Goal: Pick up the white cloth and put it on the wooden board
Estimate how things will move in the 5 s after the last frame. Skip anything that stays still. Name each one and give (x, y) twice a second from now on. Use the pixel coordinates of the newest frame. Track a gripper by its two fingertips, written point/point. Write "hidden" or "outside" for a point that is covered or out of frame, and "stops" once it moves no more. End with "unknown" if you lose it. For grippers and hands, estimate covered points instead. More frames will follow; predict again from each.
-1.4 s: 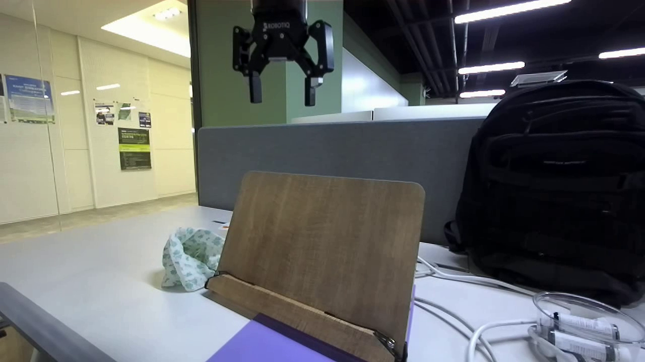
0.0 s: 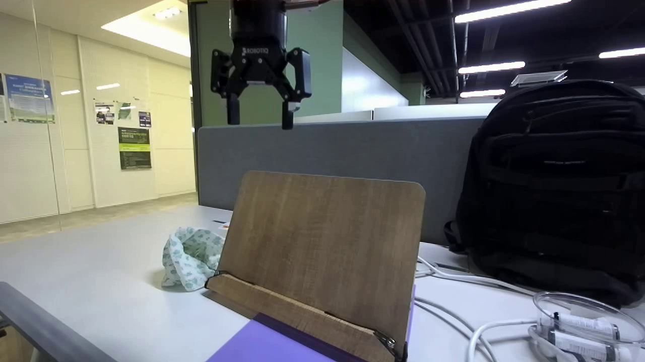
white cloth with green pattern: (193, 258) (193, 258) (193, 258) (193, 258) (193, 258) (193, 258) (193, 258) (194, 259) (196, 248) (200, 207) (221, 165)
gripper: (287, 128)/(237, 125) (266, 143)/(216, 140) (225, 165)/(178, 165) (191, 188)/(149, 189) (197, 208)/(158, 210) (196, 226)/(157, 227) (184, 236)/(156, 237) (180, 241)/(173, 241) (182, 236)/(182, 237) (187, 179)/(186, 179) (226, 109)/(226, 109)

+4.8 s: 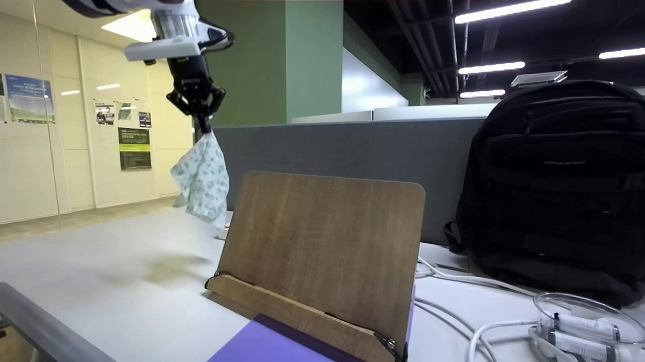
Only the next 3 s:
white cloth with green pattern: (203, 182) (248, 140) (292, 134) (296, 143) (296, 154) (289, 181) (282, 209)
gripper: (208, 132)/(207, 132) (255, 90)/(255, 90) (291, 83)/(290, 83) (298, 91)/(298, 91) (291, 97)/(290, 97) (286, 117)/(286, 117) (297, 126)/(276, 125)

